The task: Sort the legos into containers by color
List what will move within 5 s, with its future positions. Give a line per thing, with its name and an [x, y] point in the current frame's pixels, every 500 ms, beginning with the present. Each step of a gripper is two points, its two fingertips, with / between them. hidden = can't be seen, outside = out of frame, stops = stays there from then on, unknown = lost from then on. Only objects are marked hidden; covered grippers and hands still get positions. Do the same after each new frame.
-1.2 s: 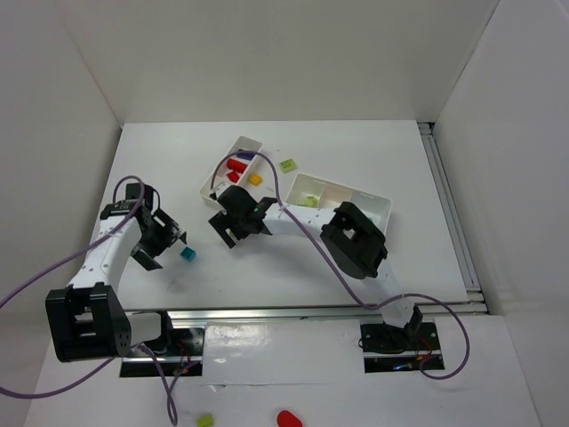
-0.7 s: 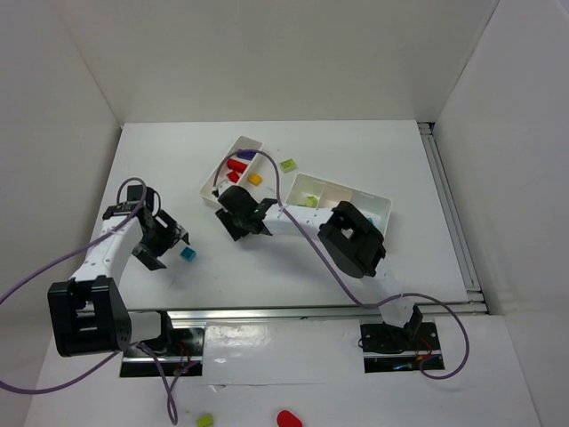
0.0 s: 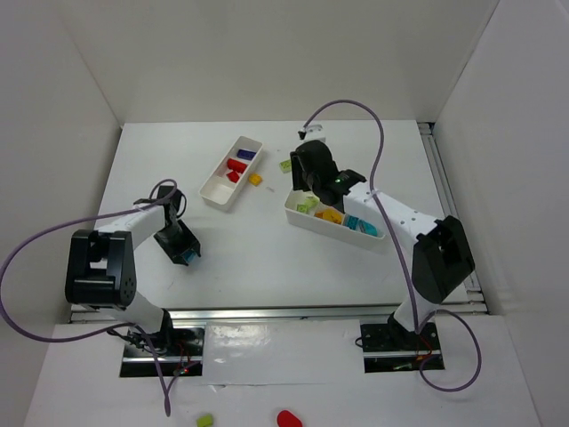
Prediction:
teal lego brick: [189, 256] [201, 221] hidden [362, 194] [356, 223] stops
orange lego brick: [255, 179] [255, 179] hidden [255, 179] hidden hidden hidden [260, 180] [267, 178] [290, 182] [328, 202]
robot's left gripper: [186, 263]/[197, 255] [201, 222]/[208, 218] [268, 199]/[276, 198] [355, 204]/[361, 205] [354, 211]/[375, 213] [272, 171]/[291, 168] [250, 198]/[271, 189] [253, 182]/[268, 173] [256, 180]/[265, 176] [295, 175]/[305, 175] [318, 196]/[341, 203]
robot's right gripper: [296, 177]/[310, 175] [291, 190]/[316, 186] [366, 162]/[393, 172] [407, 174]/[432, 194] [409, 179]/[433, 199] [402, 178]/[426, 197] [392, 179]/[417, 196] [389, 181]/[414, 197] [388, 181]/[414, 197] [388, 181]/[414, 197] [393, 180]/[418, 196]

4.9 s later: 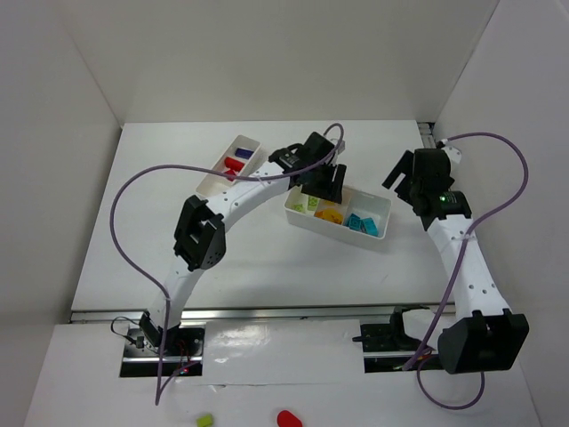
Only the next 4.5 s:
lime green lego brick: hidden hidden [288, 165] hidden hidden hidden hidden [305, 176] [306, 195] [307, 210]
robot's left gripper: [321, 196]/[339, 201] [295, 170]/[315, 174] [276, 159]/[300, 163] [280, 155]/[303, 162] [279, 165]/[298, 172] [283, 168]/[293, 172] [280, 140]/[289, 143] [294, 181]/[304, 184] [282, 157]/[308, 164] [223, 164]/[253, 168]
robot's right gripper: [392, 180]/[417, 197] [391, 181]/[416, 197] [386, 181]/[411, 197] [380, 180]/[405, 194] [373, 177]/[398, 191] [368, 178]/[394, 191] [362, 176]/[388, 188] [364, 170]/[390, 183] [376, 168]/[405, 185] [400, 178]/[428, 198]

